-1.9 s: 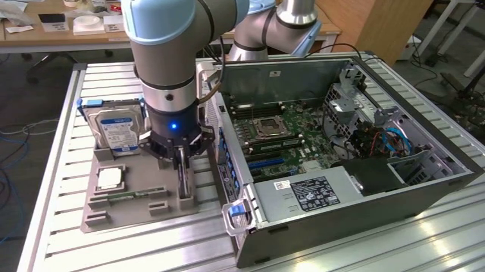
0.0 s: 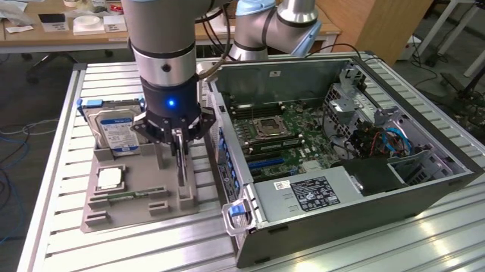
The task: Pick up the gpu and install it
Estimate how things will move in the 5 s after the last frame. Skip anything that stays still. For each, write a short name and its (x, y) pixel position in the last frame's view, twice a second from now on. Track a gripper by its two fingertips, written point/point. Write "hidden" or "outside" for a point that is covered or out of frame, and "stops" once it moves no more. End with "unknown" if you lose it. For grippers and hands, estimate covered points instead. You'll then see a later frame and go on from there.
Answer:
graphics card: (180, 155) (180, 149) (179, 144) (178, 137) (178, 130) (177, 123) (176, 115) (175, 107) (174, 99) (173, 94) (173, 91)
gripper: (185, 151)/(175, 152) (184, 146)/(175, 147) (184, 140)/(174, 141) (183, 134)/(173, 135) (183, 128)/(172, 129) (182, 122)/(171, 123) (182, 116)/(171, 117) (181, 109)/(169, 109) (180, 102)/(169, 103) (180, 98)/(168, 99) (180, 95)/(168, 96)

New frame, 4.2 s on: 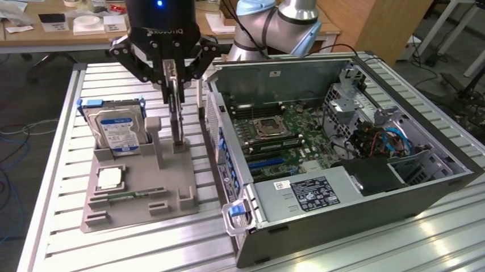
graphics card: (174, 96) (173, 93) (173, 91) (174, 91) (178, 90) (185, 90) (193, 89) (201, 89) (214, 88) (226, 88) (239, 87)
gripper: (180, 100)/(168, 101) (180, 97)/(168, 98) (180, 95)/(168, 96) (180, 95)/(168, 96) (183, 95)/(171, 96) (189, 94)/(177, 95) (197, 93)/(186, 94) (207, 92)/(196, 93) (218, 91)/(207, 91) (230, 89)/(219, 90) (243, 88)/(233, 89)

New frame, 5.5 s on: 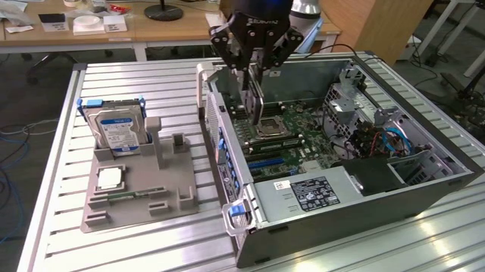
graphics card: (253, 85) (265, 84) (277, 83) (289, 82) (298, 81) (305, 81) (312, 80) (320, 79) (329, 78) (338, 78) (346, 77)
gripper: (256, 86)/(246, 87) (269, 85)/(259, 86) (281, 84)/(271, 84) (292, 82)/(283, 83) (302, 81)/(293, 82) (309, 81)/(300, 81) (317, 80)/(308, 80) (325, 79)/(317, 79) (336, 78)/(327, 78) (346, 77)/(338, 77) (354, 76)/(346, 77)

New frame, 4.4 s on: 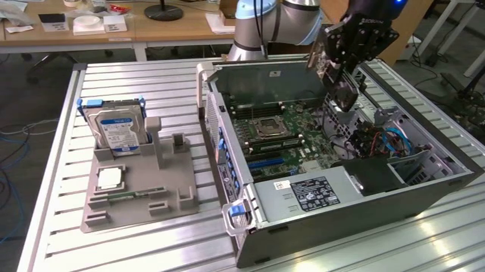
graphics card: (336, 78) (344, 77) (350, 76) (353, 76) (356, 76) stops
gripper: (344, 77)/(336, 78) (352, 76)/(344, 77) (358, 76)/(350, 76) (358, 76)/(350, 76) (363, 76)/(355, 76) (367, 75)/(359, 76) stops

